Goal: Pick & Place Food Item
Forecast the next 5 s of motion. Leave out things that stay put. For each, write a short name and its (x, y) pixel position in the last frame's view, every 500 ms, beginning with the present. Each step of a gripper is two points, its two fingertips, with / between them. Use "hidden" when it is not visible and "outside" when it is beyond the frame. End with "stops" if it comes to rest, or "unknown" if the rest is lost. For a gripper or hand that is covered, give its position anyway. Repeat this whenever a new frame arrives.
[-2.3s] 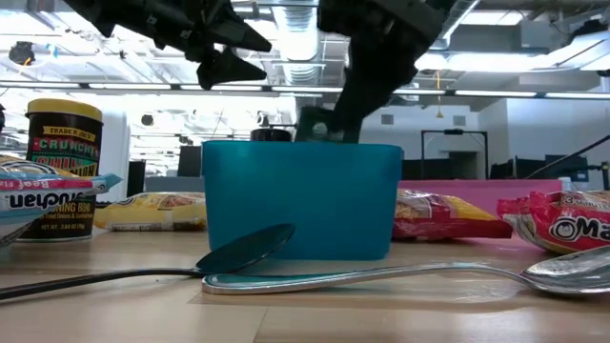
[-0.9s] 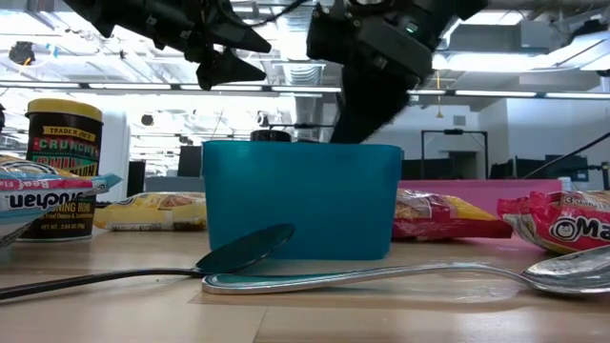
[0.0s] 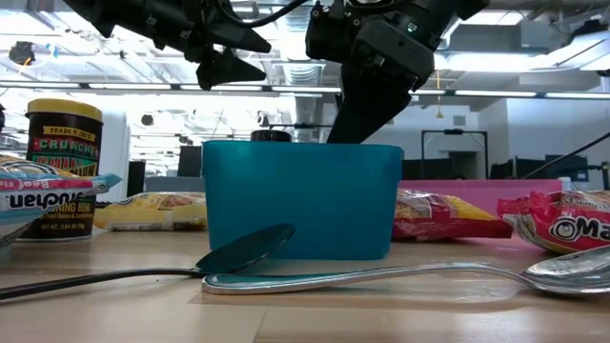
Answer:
robot's left gripper: (266, 76)/(271, 51) (266, 76)/(271, 51) (266, 76)/(271, 51) (265, 78)/(270, 52) (265, 78)/(270, 52) (265, 78)/(270, 52) (265, 78)/(270, 53) (265, 79)/(270, 54) (265, 79)/(270, 53) (264, 80)/(270, 52) (270, 32)/outside
robot's right gripper: (326, 162)/(325, 164) (321, 140)/(320, 145) (333, 112)/(332, 118) (333, 108)/(333, 108) (316, 108)/(316, 108) (322, 122)/(322, 122) (313, 104)/(313, 104) (335, 103)/(335, 103) (369, 105)/(369, 105) (373, 114)/(373, 114) (374, 115)/(374, 115)

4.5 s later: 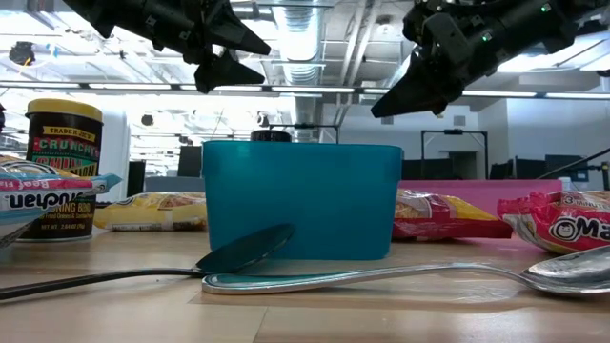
robot's left gripper: (264, 80)/(270, 52) (270, 32)/outside outside outside outside outside (186, 37)/outside (118, 79)/(119, 52) (92, 90)/(92, 73) (114, 44)/(113, 34) outside

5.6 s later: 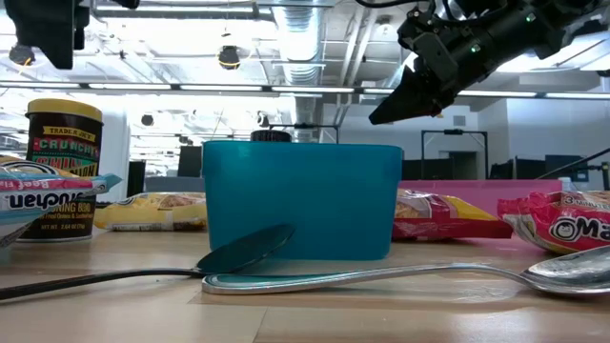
seasoning jar with yellow lid: (60, 171) (60, 171) (60, 171) (60, 171) (60, 171) (60, 171) (59, 169) (55, 168) (51, 168) (47, 169) (27, 168)
robot's left gripper: (69, 69)/(69, 69) (64, 74)/(64, 74) (63, 72)/(63, 72) (74, 74)/(74, 74) (83, 86)/(81, 69) (88, 92)/(81, 62) (81, 123)/(73, 101) (77, 123)/(68, 97) (89, 107)/(85, 77) (74, 131)/(66, 112) (58, 144)/(43, 131)

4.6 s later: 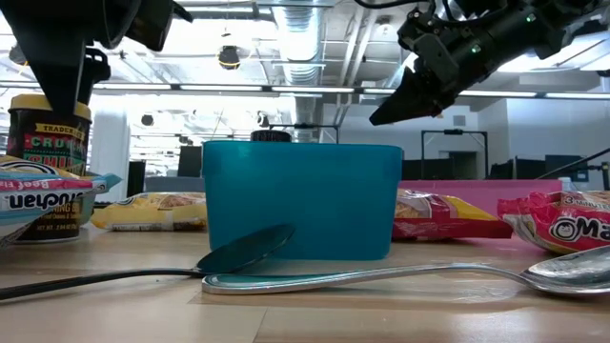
seasoning jar with yellow lid: (46, 169) (22, 168) (22, 168) (21, 168) (21, 168) (21, 168) (22, 168) (23, 168) (24, 168) (25, 162) (69, 119)
robot's left gripper: (74, 136)/(65, 120) (57, 144)/(43, 130) (52, 149)/(34, 136) (21, 167)/outside (31, 167)/(3, 156) (28, 166)/(7, 157) (28, 165)/(8, 157) (32, 166)/(13, 157) (32, 166)/(13, 158) (32, 166)/(13, 158) (47, 127)/(31, 105)

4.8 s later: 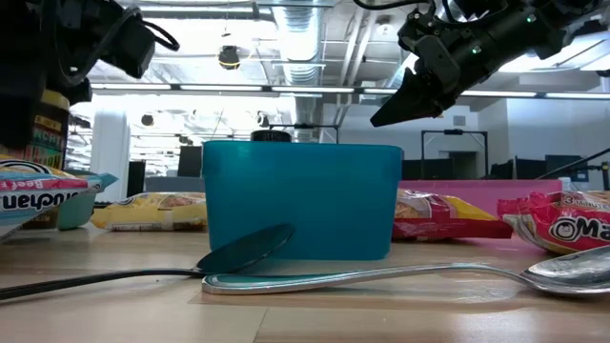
seasoning jar with yellow lid: (26, 158) (134, 60) (230, 1) (282, 5) (283, 34) (274, 76) (266, 103) (258, 130) (263, 137) (261, 144) (256, 152)
robot's left gripper: (34, 156)/(15, 145) (113, 67)/(103, 31) outside (268, 1)/outside (275, 43)/(274, 10) (275, 82)/(275, 54) (269, 113)/(267, 90) (264, 148)/(264, 132) (274, 148)/(275, 131) (273, 155)/(273, 138) (262, 162)/(260, 149)
robot's right gripper: (372, 123)/(372, 123) (372, 123)/(372, 123) (372, 123)/(372, 123) (374, 134)/(374, 134) (377, 140)/(377, 140) stops

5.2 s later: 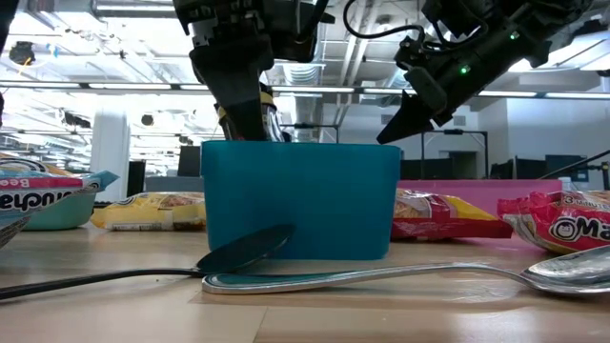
seasoning jar with yellow lid: (255, 152) (256, 158) (267, 164) stops
robot's left gripper: (262, 162)/(261, 149) (264, 162)/(263, 148) (272, 160)/(270, 141) (278, 140)/(277, 116) (284, 69)/(283, 28) (251, 45)/(248, 9) (243, 45)/(239, 8) (253, 34)/outside (256, 25)/outside stops
robot's right gripper: (378, 142)/(378, 142) (378, 142)/(378, 142) (378, 142)/(378, 142) (379, 143)/(379, 143) (380, 144)/(380, 144) (382, 146)/(382, 146) (391, 156)/(391, 156) (424, 154)/(424, 154) (465, 154)/(465, 154) (520, 182)/(520, 182) (506, 161)/(506, 161)

